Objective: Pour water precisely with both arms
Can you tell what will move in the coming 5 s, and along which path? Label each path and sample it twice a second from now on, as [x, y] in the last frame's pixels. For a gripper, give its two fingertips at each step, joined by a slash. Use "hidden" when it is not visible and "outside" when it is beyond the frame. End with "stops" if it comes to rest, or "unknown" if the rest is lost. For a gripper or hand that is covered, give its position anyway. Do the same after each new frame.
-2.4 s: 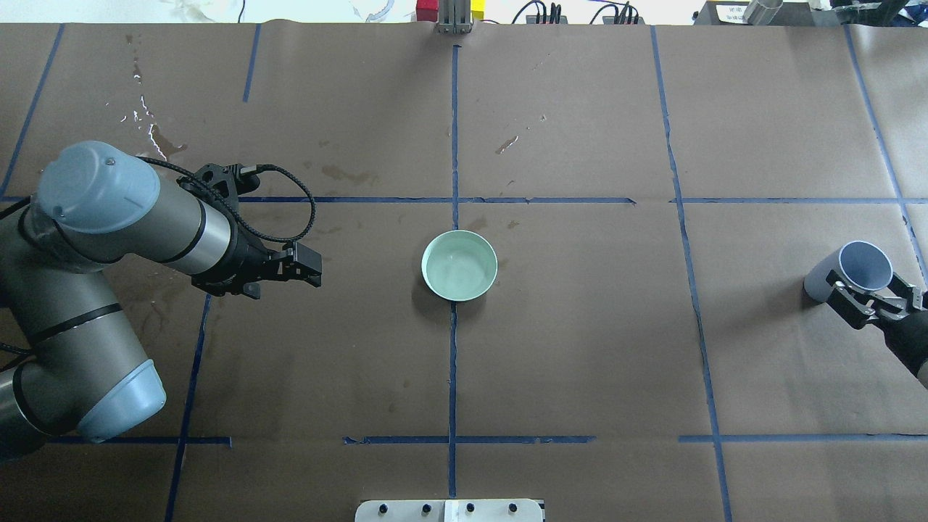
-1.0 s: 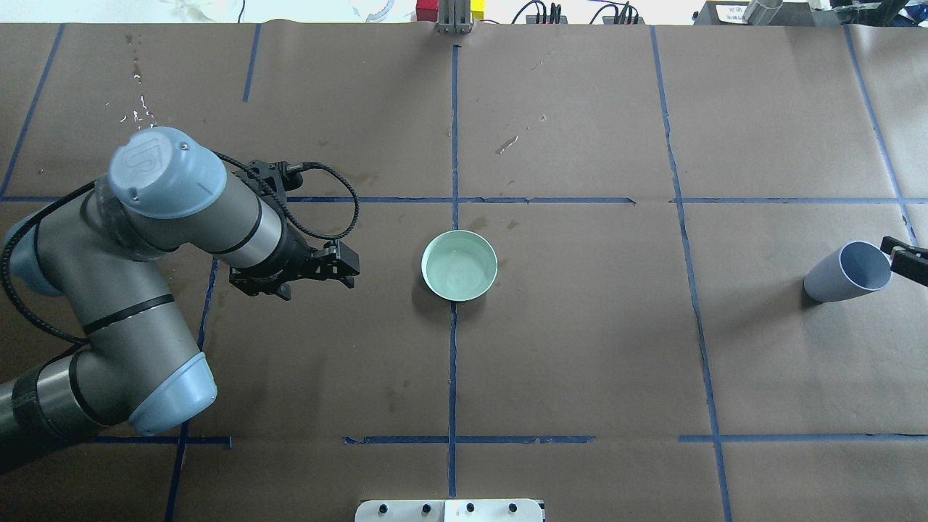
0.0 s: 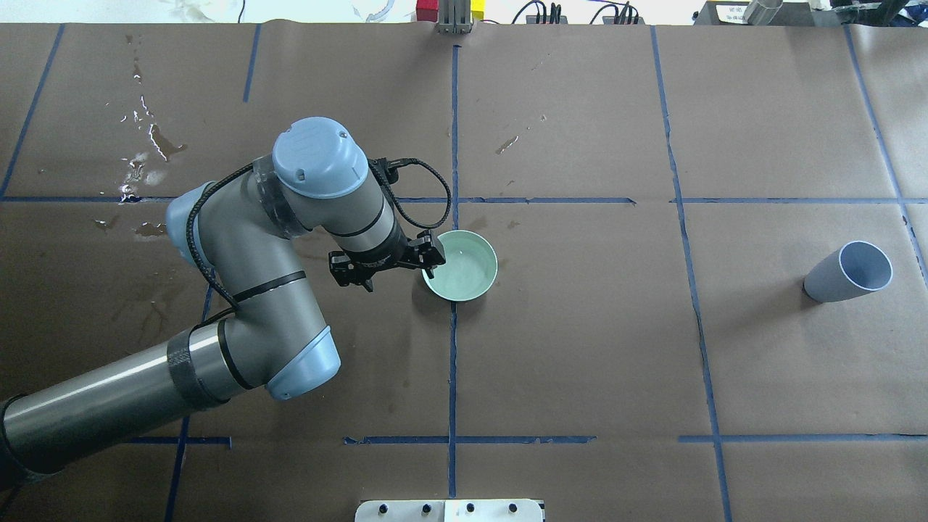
pale green bowl: [460, 267] [460, 267] [460, 267] [460, 267] [460, 267] [460, 267] [456, 265] [451, 263] [445, 261] [406, 261] [354, 259]
robot's left gripper: [371, 286]/[426, 274] [391, 289]/[444, 271] [395, 287]/[446, 270] [399, 287]/[443, 274] [411, 292]/[439, 284] [416, 293]/[439, 286] [423, 291]/[434, 288] [430, 287]/[431, 287] [414, 274]/[416, 274] [371, 273]/[373, 273] [320, 268]/[322, 268]

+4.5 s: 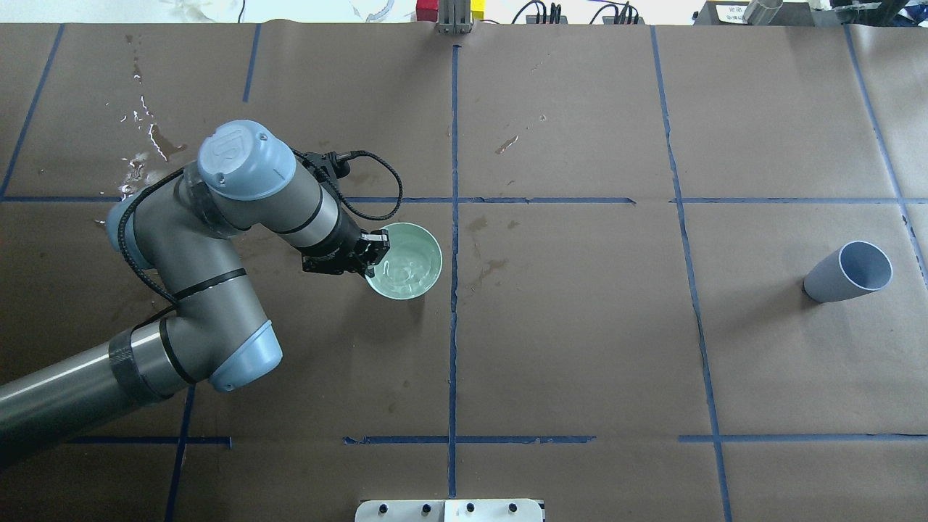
pale green bowl: [403, 261] [350, 258] [297, 257] [239, 258] [182, 263] [131, 264] [100, 268] [87, 276] [81, 282] stops
robot's left gripper: [368, 273]/[370, 272] [317, 268]/[319, 268] [262, 264]/[263, 264] [208, 267]/[209, 267] [150, 268]/[151, 268] [98, 266]/[99, 266] [66, 271]/[68, 271] [55, 280]/[56, 280] [49, 285]/[51, 285] stops

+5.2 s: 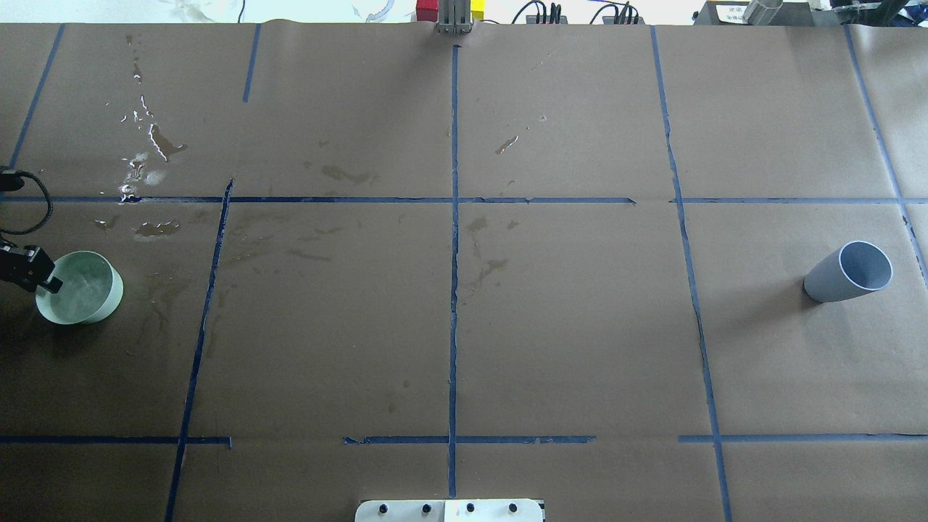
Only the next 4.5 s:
robot's left gripper: [37, 289]/[55, 290] [28, 276]/[60, 278] outside/[5, 216] outside outside outside outside outside stops

